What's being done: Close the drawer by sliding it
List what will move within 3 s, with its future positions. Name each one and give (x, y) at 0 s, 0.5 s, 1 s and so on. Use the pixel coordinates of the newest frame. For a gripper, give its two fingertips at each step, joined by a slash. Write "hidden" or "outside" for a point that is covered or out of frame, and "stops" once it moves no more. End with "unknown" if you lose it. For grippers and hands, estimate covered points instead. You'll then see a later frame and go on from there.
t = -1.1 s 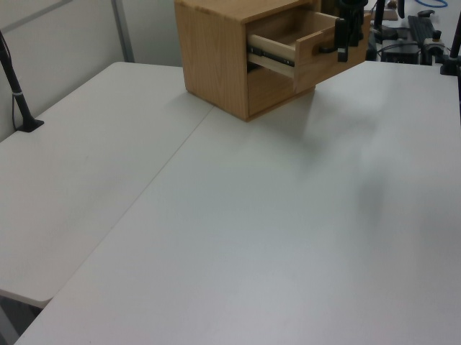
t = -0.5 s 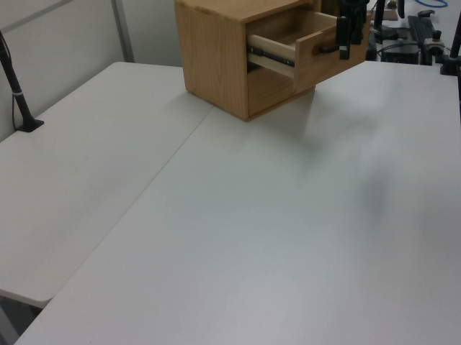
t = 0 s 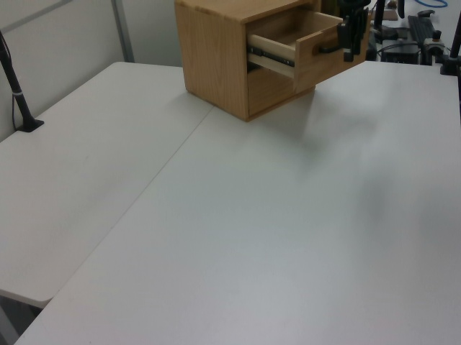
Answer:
wooden drawer with black handle: (310, 47) (309, 47) (299, 44) (280, 38) (266, 33) (263, 32) (262, 32)
gripper: (355, 54)/(349, 61) (356, 46)/(354, 47) (332, 53)/(331, 54) (312, 39)/(311, 39) (296, 34)/(295, 34) (290, 31)/(289, 31) (301, 33)/(299, 34)

